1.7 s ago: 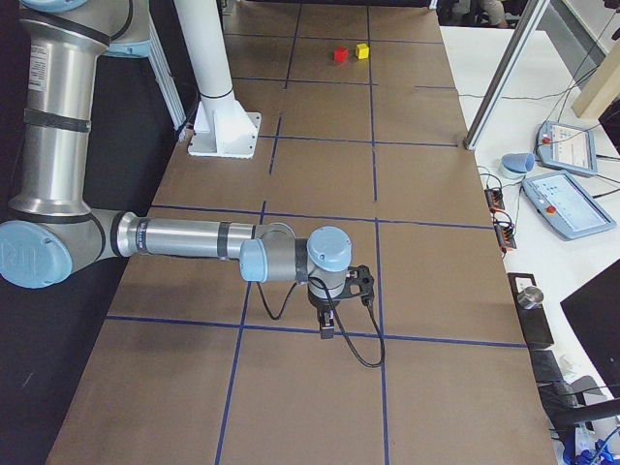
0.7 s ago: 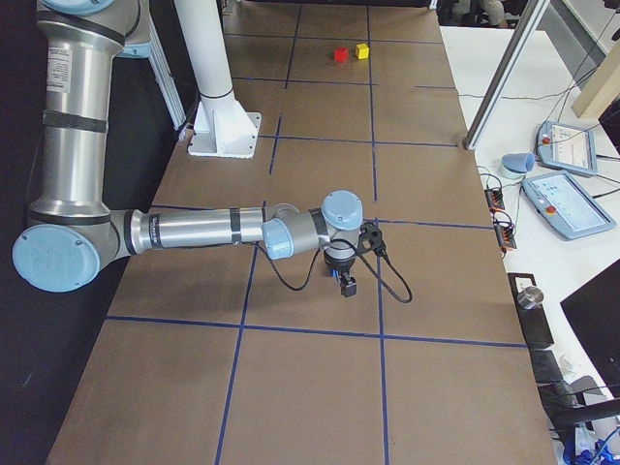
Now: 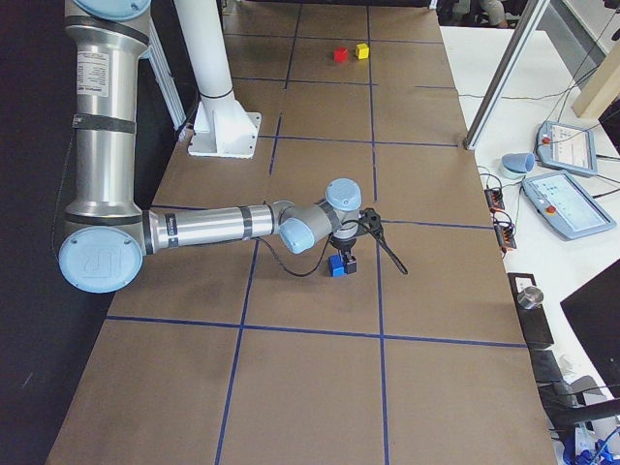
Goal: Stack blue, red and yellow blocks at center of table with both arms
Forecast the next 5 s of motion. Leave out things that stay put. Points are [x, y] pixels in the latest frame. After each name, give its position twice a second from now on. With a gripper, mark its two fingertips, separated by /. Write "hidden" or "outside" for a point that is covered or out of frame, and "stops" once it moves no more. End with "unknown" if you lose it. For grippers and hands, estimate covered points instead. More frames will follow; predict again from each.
blue block: [336, 265] [336, 265] [338, 265] [344, 249] [352, 200] [350, 160] [343, 134] [340, 135] [338, 135] [337, 136] hidden
robot's right gripper: [338, 246]/[348, 271] [335, 251]/[344, 275] [330, 258]/[339, 280] [336, 254]/[342, 267] [349, 203]/[351, 216] [347, 148]/[346, 158] [340, 133]/[339, 141] [337, 133]/[335, 141] [335, 133]/[333, 142] [339, 121]/[337, 136] [358, 117]/[357, 133]

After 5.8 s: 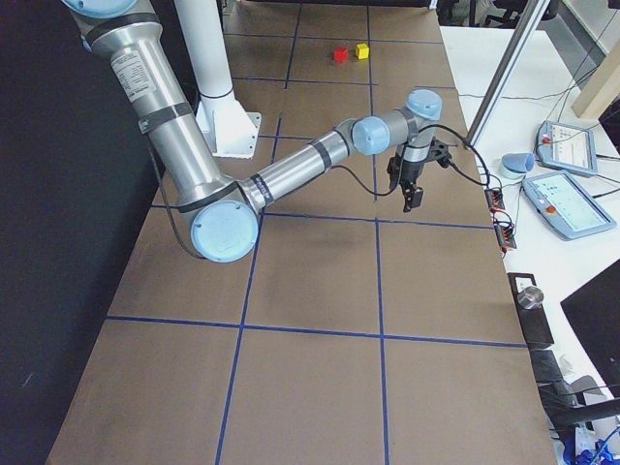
red block: [340, 54] [340, 54] [340, 54] [340, 54] [340, 54] [340, 54] [344, 56] [348, 58] [346, 80] [343, 100] [339, 110]
robot's left gripper: outside outside [358, 5]/[350, 12] [354, 23]/[348, 31] [349, 42]/[343, 50] [345, 48]/[339, 56] [343, 54]/[339, 59] [349, 56]/[346, 60] [351, 79]/[349, 84] [340, 104]/[339, 111] [334, 120]/[334, 128]
robot's right gripper: [391, 191]/[404, 212] [351, 271]/[368, 300] [330, 294]/[344, 325] [331, 292]/[344, 324] [330, 293]/[342, 325] stops

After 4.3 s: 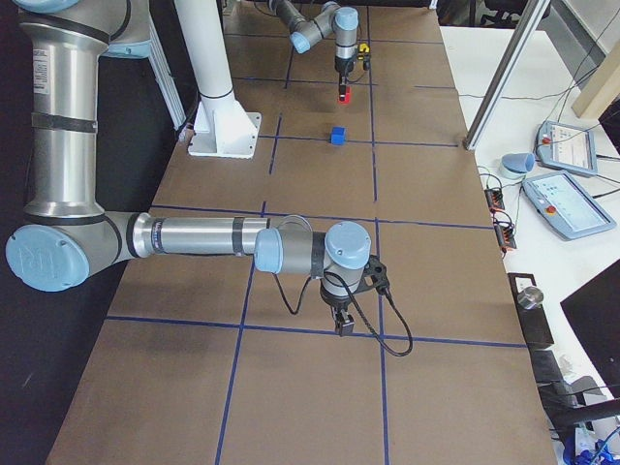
red block: [345, 95] [341, 106] [337, 116] [335, 124] stops
robot's left gripper: [345, 93]/[344, 100] [336, 115]/[335, 123] [335, 121]/[334, 129] [337, 121]/[336, 129] [339, 121]/[337, 129] [339, 120]/[338, 129] [342, 122]/[340, 133] [349, 112]/[347, 125] [357, 80]/[354, 91] [367, 40]/[359, 49] [357, 21]/[356, 31]

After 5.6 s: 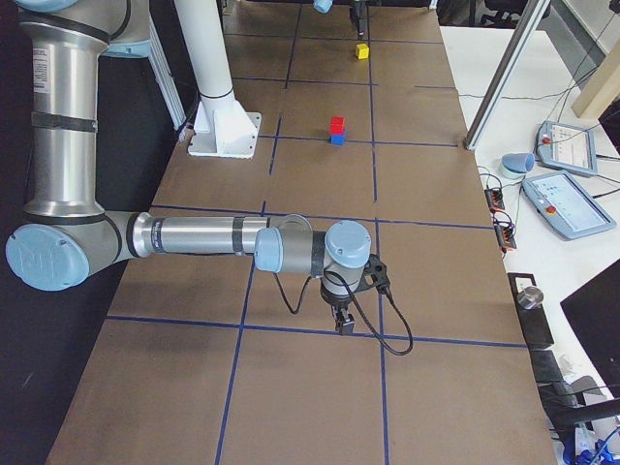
yellow block: [361, 51] [361, 51] [361, 51] [365, 52] [370, 53] [371, 58] [360, 75] [349, 93] [339, 108] [337, 113] [336, 115]
robot's left gripper: [356, 30]/[361, 38] [358, 38]/[363, 47] [359, 43]/[365, 52] [359, 47]/[363, 56] [362, 51]/[364, 57] [370, 57]/[372, 63] [366, 74]/[366, 80] [349, 92]/[347, 100] [338, 107]/[336, 115] [336, 111]/[334, 120] [336, 112]/[334, 120]

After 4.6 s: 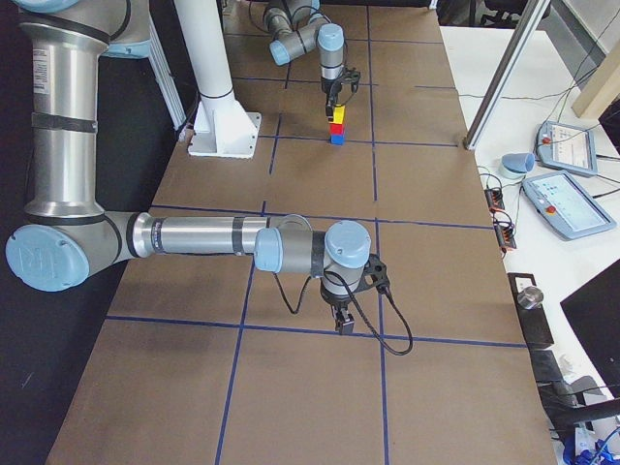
robot's left gripper: [336, 112]/[334, 120] [337, 112]/[335, 120] [339, 108]/[337, 120] [349, 91]/[348, 104] [357, 62]/[353, 73] [366, 16]/[358, 26] outside outside stops

